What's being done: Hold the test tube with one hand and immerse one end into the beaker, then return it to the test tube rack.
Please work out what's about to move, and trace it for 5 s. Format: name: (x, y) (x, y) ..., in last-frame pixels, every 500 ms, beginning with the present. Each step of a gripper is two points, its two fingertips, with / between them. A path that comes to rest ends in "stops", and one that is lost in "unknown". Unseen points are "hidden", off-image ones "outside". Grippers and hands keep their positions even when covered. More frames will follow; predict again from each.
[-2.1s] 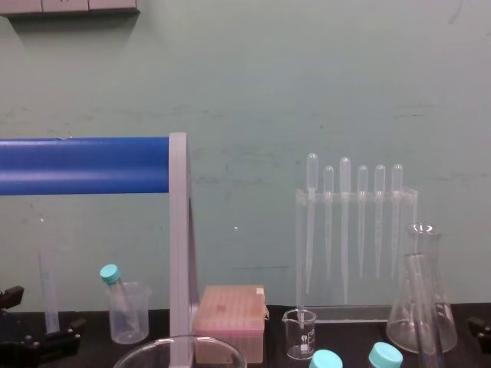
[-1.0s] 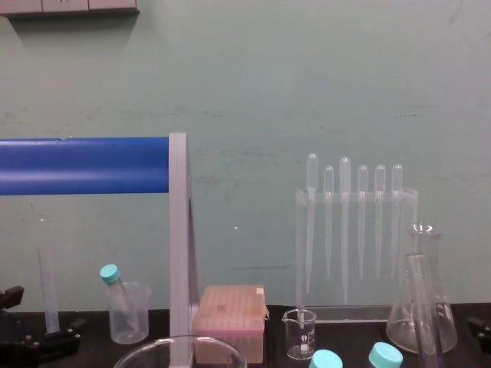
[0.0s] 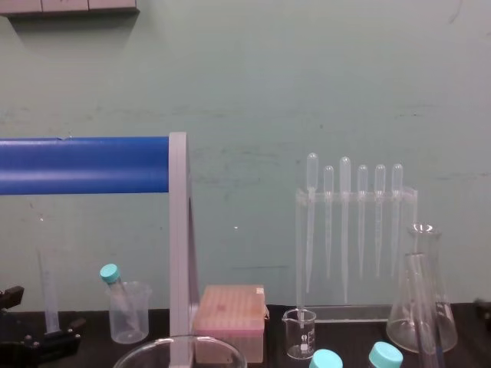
right gripper: (477, 307)/(489, 278) (488, 239)/(489, 213) (465, 190)/(489, 167) (412, 228)/(464, 200) (388, 275)/(441, 249) (382, 304)/(433, 279) (382, 312)/(433, 287) (381, 313)/(431, 290) (382, 312)/(431, 291) (388, 308)/(424, 293) (397, 304)/(414, 295)

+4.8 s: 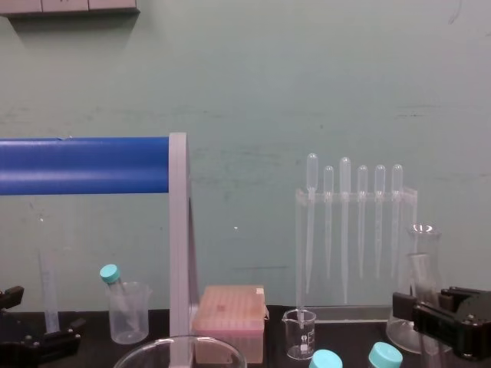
glass test tube: (430, 336) (432, 334) (438, 289) (445, 244) (435, 232) (415, 243) (395, 255) stops
right gripper: (397, 304)/(414, 295) (398, 304)/(414, 294) (407, 244)/(423, 237) (415, 184)/(432, 179) (407, 169)/(423, 164) (388, 182)/(403, 178) (368, 196)/(382, 192) stops

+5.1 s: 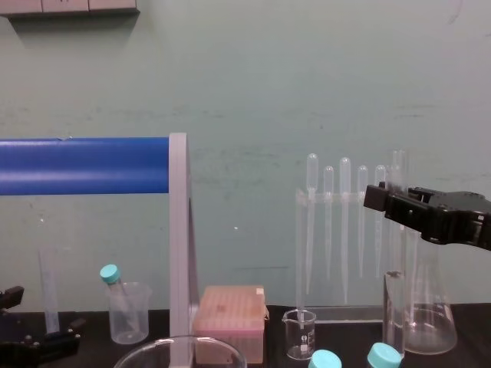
glass test tube: (395, 255) (395, 255) (344, 206) (285, 187) (220, 188) (172, 210) (166, 274) (170, 302) (172, 315) stops
right gripper: (368, 196)/(382, 192) (368, 196)/(382, 192) (318, 149)/(331, 145) (257, 127)/(269, 123) (189, 121)/(201, 118) (136, 139)/(148, 136) (126, 212)/(137, 206) (130, 250)/(140, 242) (129, 267)/(139, 259) stops

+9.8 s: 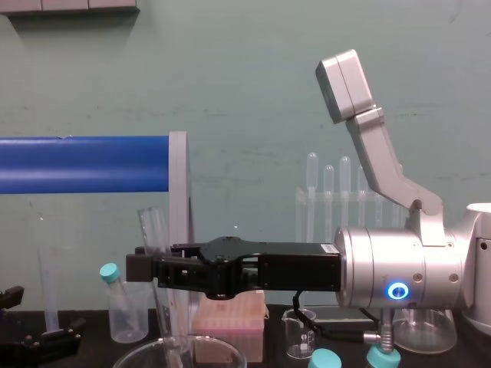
glass test tube: (172, 316) (172, 316) (172, 316) (172, 316) (172, 316) (171, 314) (175, 286) (223, 241) (305, 200) (373, 190) (420, 222)
right gripper: (129, 268)/(139, 260) (129, 268)/(139, 260) (129, 268)/(139, 260) (129, 268)/(139, 260) (129, 268)/(139, 260) (128, 267)/(138, 258) (133, 232)/(143, 225) (185, 180)/(195, 174) (272, 139)/(283, 133) (341, 127)/(353, 121) (384, 159)/(397, 153)

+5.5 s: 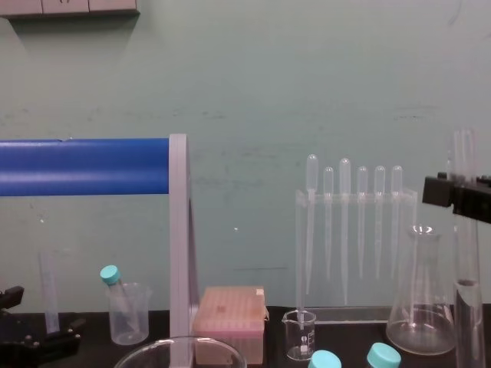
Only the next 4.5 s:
glass test tube: (466, 255) (465, 279) (453, 282) (435, 287) (429, 299) (425, 311) (423, 321) (418, 327) (419, 326) (428, 333)
right gripper: (427, 190)/(442, 185) (424, 217)/(437, 211) (413, 222)/(426, 216) (397, 230)/(410, 225) (390, 248)/(403, 242) (387, 266)/(399, 259) (384, 281)/(396, 274) (380, 291)/(392, 283) (377, 291)/(393, 282) (369, 294)/(398, 278)

